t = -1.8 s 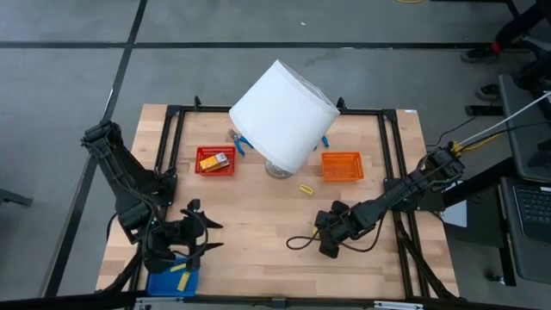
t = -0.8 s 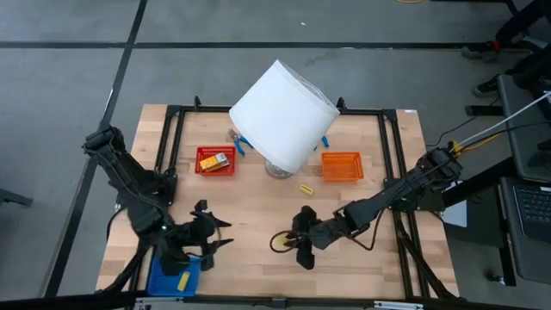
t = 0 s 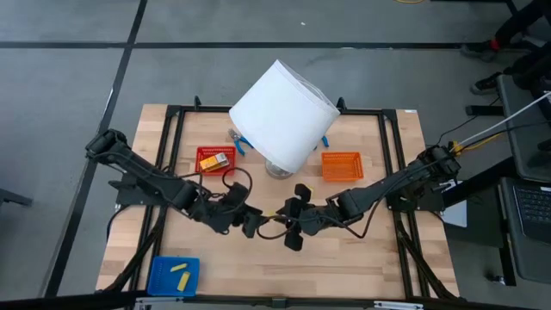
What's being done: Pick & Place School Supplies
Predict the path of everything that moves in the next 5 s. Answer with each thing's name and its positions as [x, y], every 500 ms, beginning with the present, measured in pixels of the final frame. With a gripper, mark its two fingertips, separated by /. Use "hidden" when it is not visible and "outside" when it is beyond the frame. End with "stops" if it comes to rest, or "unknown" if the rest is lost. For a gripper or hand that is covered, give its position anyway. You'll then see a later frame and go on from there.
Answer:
small yellow eraser: [272, 215] [271, 215] [271, 214] [269, 214] [267, 215] [266, 216] hidden [181, 269] [182, 272] [183, 275] [184, 278]
robot's left gripper: [263, 213]/[270, 219] [263, 210]/[270, 216] [269, 212]/[275, 217] [271, 216]/[272, 216] [272, 214]/[272, 214] [266, 215]/[266, 216] [215, 242]/[215, 242] [174, 271]/[175, 271] [178, 270]/[183, 277] [205, 261]/[209, 273] [219, 254]/[223, 269]
robot's right gripper: [275, 218]/[276, 213] [274, 218]/[275, 213] [272, 217]/[274, 212] [273, 217]/[274, 212] [273, 219]/[274, 213] [272, 220]/[275, 210] [272, 219]/[275, 209] [280, 224]/[284, 215] [285, 219]/[290, 211] [300, 193]/[305, 186] [306, 191]/[310, 184]

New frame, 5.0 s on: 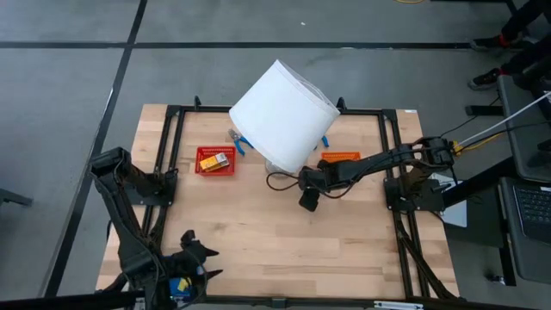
small yellow eraser: hidden hidden hidden [278, 230] [267, 220] [265, 217] [264, 213] [258, 216] [228, 238] [198, 261] [182, 276]
orange plastic basket: [342, 166] [342, 166] [339, 172] [328, 195] stops
robot's left gripper: [219, 254]/[223, 269] [219, 248]/[223, 263] [218, 246]/[222, 260] [229, 233]/[234, 248] [256, 224]/[262, 237] [260, 209]/[267, 216] [262, 209]/[268, 214] [262, 208]/[267, 213] [265, 210]/[265, 210] [240, 222]/[240, 222] [179, 269]/[179, 269]
robot's right gripper: [306, 191]/[310, 184] [304, 195]/[308, 187] [303, 201]/[304, 198] [277, 234]/[278, 231] [267, 223]/[268, 220] [270, 220]/[271, 217] [268, 216]/[269, 213] [266, 214]/[267, 211] [265, 215]/[267, 210] [263, 214]/[269, 201] [276, 205]/[282, 195]

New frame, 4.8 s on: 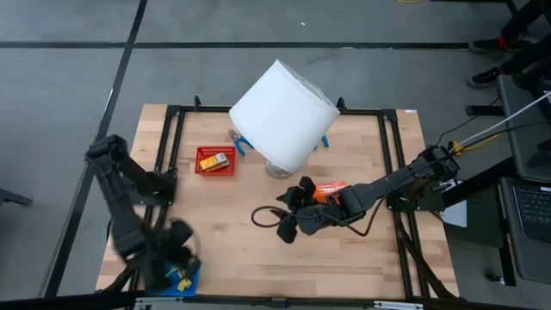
small yellow eraser: [181, 274] [184, 278] [187, 282] [188, 281] [189, 280] [191, 267] [191, 267] hidden hidden hidden hidden
orange plastic basket: [328, 195] [328, 195] [328, 195] [326, 190] [325, 176] stops
robot's left gripper: [194, 253]/[194, 253] [180, 265]/[180, 265] [178, 263]/[179, 264] [177, 261]/[182, 268] [192, 262]/[196, 268] [201, 278]/[203, 286] [206, 275]/[208, 282] [211, 272]/[214, 278] stops
robot's right gripper: [271, 209]/[277, 198] [286, 204]/[293, 194] [304, 211]/[311, 204] [320, 196]/[327, 190] [326, 168]/[333, 163] [332, 149]/[340, 145] [329, 138]/[336, 136] [325, 144]/[332, 141] [324, 144]/[330, 142] [332, 133]/[334, 133] [349, 146]/[351, 145]

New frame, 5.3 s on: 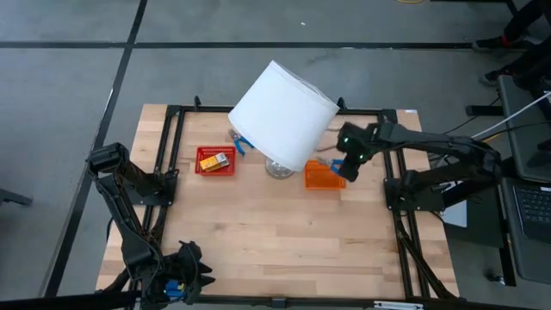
blue-handled pliers: [331, 164] [322, 174] stops
robot's left gripper: [213, 272]/[215, 280] [213, 274]/[215, 281] [212, 274]/[215, 282] [217, 266]/[219, 274] [220, 180]/[228, 181] [203, 123]/[210, 120] [229, 125]/[235, 121] [226, 132]/[232, 128] [229, 136]/[238, 129] [235, 143]/[244, 135] [238, 137]/[240, 136]
robot's right gripper: [346, 163]/[347, 161] [336, 170]/[336, 169] [331, 172]/[334, 164] [336, 163]/[341, 157] [353, 161]/[357, 158] [350, 164]/[354, 160] [351, 169]/[354, 164] [353, 177]/[355, 172] [354, 181]/[356, 176] stops

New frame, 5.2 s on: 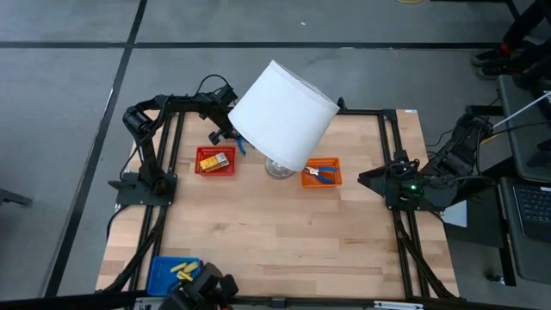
blue-handled pliers: [241, 140] [227, 135] [214, 130] [222, 161] [247, 185] [275, 207] [277, 203] [278, 202] [278, 203] [279, 203] [311, 190]
robot's left gripper: [238, 137]/[240, 136] [237, 125]/[239, 124] [211, 123]/[214, 121] [215, 151]/[218, 150] [260, 194]/[261, 194] [270, 199]/[272, 199] [273, 196]/[275, 196] [275, 195]/[276, 195] [276, 196]/[277, 196] [271, 213]/[275, 216] [248, 235]/[250, 242]
robot's right gripper: [358, 180]/[360, 175] [358, 178]/[359, 174] [359, 173]/[360, 169] [351, 185]/[353, 181] [326, 214]/[329, 208] [305, 223]/[308, 217] [295, 216]/[299, 208] [285, 217]/[289, 210] [279, 215]/[281, 210] [280, 218]/[282, 215] [304, 203]/[307, 201]

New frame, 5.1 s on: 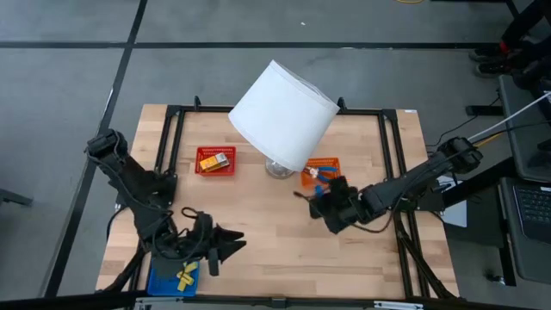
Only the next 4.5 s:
blue-handled pliers: [319, 187] [319, 181] stops
robot's left gripper: [245, 235]/[247, 241] [237, 239]/[239, 247] [233, 234]/[235, 241] [233, 234]/[235, 240] [233, 234]/[235, 240] [232, 230]/[234, 236] [236, 197]/[239, 204] [240, 167]/[240, 172] [224, 172]/[223, 177] [219, 175]/[218, 179]
robot's right gripper: [314, 197]/[317, 196] [333, 198]/[336, 194] [335, 180]/[335, 175] [334, 175]/[334, 170] [331, 172]/[331, 167] [326, 182]/[329, 172] [323, 182]/[328, 172] [334, 188]/[339, 181] stops

